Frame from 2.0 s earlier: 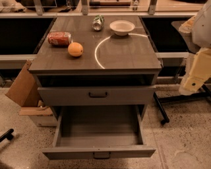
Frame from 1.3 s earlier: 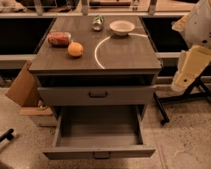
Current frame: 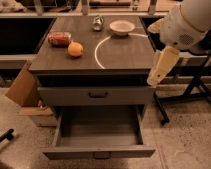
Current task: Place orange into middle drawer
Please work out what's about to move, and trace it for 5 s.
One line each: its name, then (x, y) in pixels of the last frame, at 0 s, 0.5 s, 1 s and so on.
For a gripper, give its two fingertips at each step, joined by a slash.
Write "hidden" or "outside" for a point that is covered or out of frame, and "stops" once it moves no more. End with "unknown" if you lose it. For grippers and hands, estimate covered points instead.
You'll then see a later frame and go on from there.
robot gripper with yellow fingers: (151, 83)/(149, 30) (147, 81)/(146, 28) (135, 72)/(137, 26) (122, 69)/(127, 28) (113, 67)/(121, 31) (107, 63)/(117, 31) (99, 60)/(110, 32) (91, 59)/(103, 32) (85, 59)/(96, 33) (80, 60)/(91, 33) (76, 60)/(87, 34)

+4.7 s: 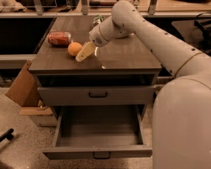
orange: (75, 50) (75, 50) (75, 50) (75, 50) (75, 50) (78, 49) (79, 50) (80, 53) (82, 59) (84, 66) (88, 74)
robot gripper with yellow fingers: (78, 60)/(90, 33) (75, 60)/(86, 34) (73, 61)/(83, 36) (71, 59)/(78, 39) (69, 55)/(72, 44) (72, 54)/(75, 42) (74, 56)/(76, 42) (75, 59)/(77, 44) (76, 66)/(79, 51) (78, 74)/(81, 57) (82, 81)/(85, 64)

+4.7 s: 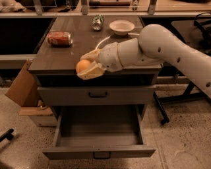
orange: (85, 68) (90, 76) (95, 85) (100, 92) (103, 98) (107, 104) (113, 114) (114, 117) (113, 119) (114, 122) (114, 124)
robot gripper with yellow fingers: (79, 76)/(81, 59) (84, 84)/(87, 67) (89, 92)/(92, 76) (94, 100)/(97, 83) (98, 105)/(101, 90) (102, 111)/(105, 97) (109, 120)/(110, 106) (109, 123)/(111, 109) (108, 124)/(111, 111) (109, 128)/(112, 115) (109, 129)/(113, 117)

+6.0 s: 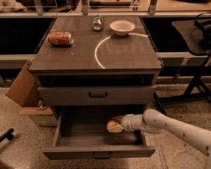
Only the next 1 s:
robot gripper with yellow fingers: (108, 130)/(111, 119) (109, 132)/(116, 117) (110, 134)/(121, 114)

